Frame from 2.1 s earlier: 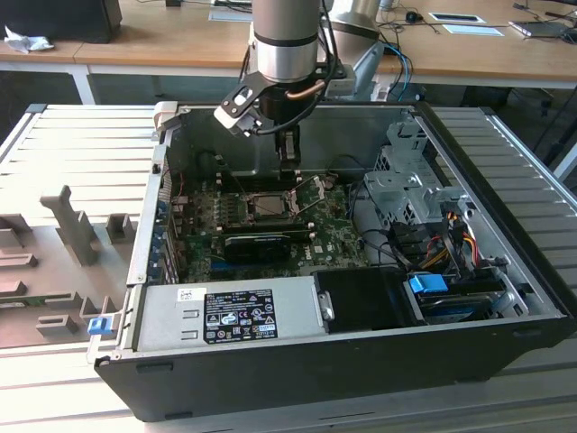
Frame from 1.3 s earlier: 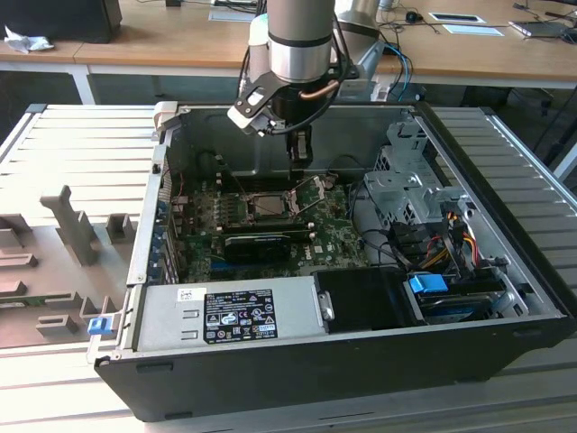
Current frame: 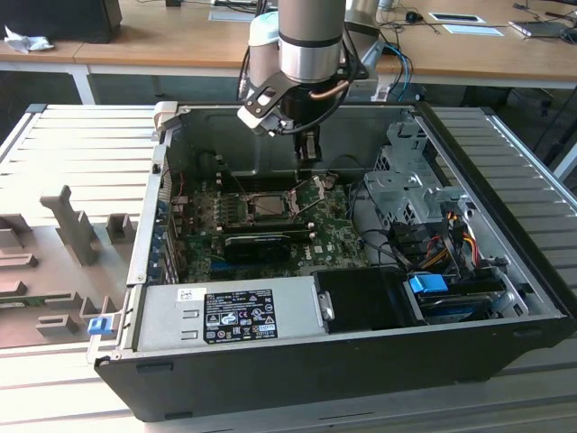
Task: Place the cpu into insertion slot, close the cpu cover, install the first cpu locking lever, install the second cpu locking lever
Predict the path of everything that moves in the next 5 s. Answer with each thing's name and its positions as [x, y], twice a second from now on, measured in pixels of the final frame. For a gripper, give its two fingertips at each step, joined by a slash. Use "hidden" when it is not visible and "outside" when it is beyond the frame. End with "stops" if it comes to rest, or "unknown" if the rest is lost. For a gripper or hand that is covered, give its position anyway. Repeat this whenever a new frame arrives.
gripper: [306, 184]/[306, 184] [310, 184]/[310, 184] [314, 184]/[314, 183] [322, 186]/[322, 186] [326, 188]/[326, 188] [329, 189]/[329, 189] [336, 190]/[335, 189] [337, 193]/[337, 192] stops

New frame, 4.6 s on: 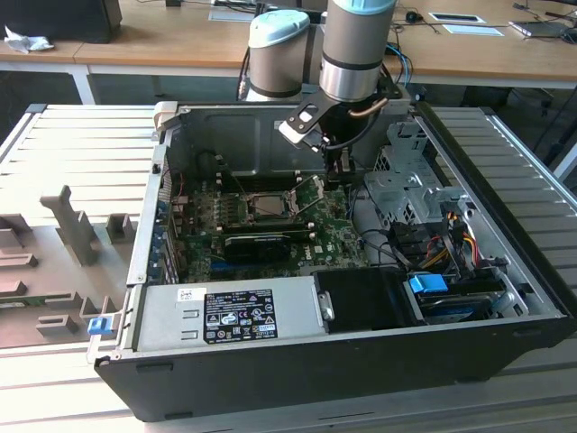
gripper: [334, 194]/[334, 193] [332, 194]/[332, 193] [329, 194]/[329, 194] [328, 194]/[328, 194] [327, 194]/[327, 194] [327, 194]/[327, 194] [326, 194]/[326, 194] [326, 194]/[326, 194] [326, 194]/[326, 194] [325, 194]/[324, 194] [321, 194]/[321, 194]

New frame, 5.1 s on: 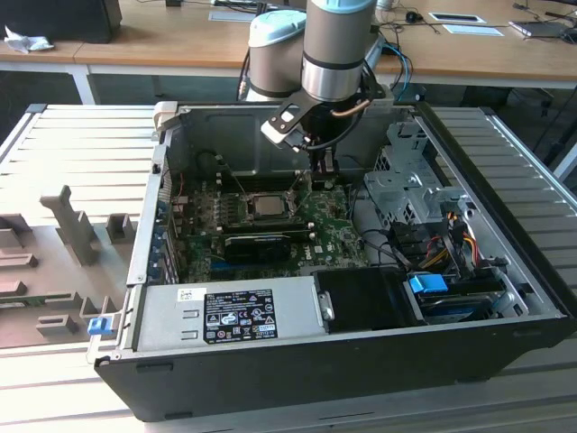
metal CPU socket cover: [300, 191] [298, 191] [294, 190] [291, 190] [276, 201] [270, 205] stops
gripper: [319, 194]/[319, 194] [314, 195]/[314, 194] [308, 195]/[308, 195] [302, 196]/[302, 195] [297, 198]/[297, 198] [293, 202]/[293, 202] [287, 203]/[287, 203] [281, 204]/[280, 204] [276, 204]/[276, 204] [273, 205]/[273, 204] [271, 205]/[271, 204]

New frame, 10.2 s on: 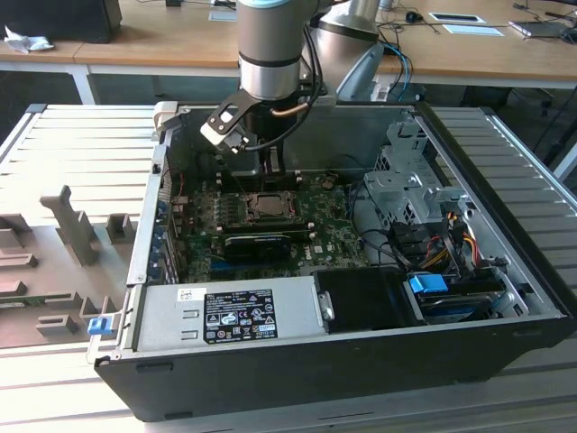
gripper: [271, 196]/[271, 196] [271, 189]/[271, 189] [272, 185]/[271, 185] stops

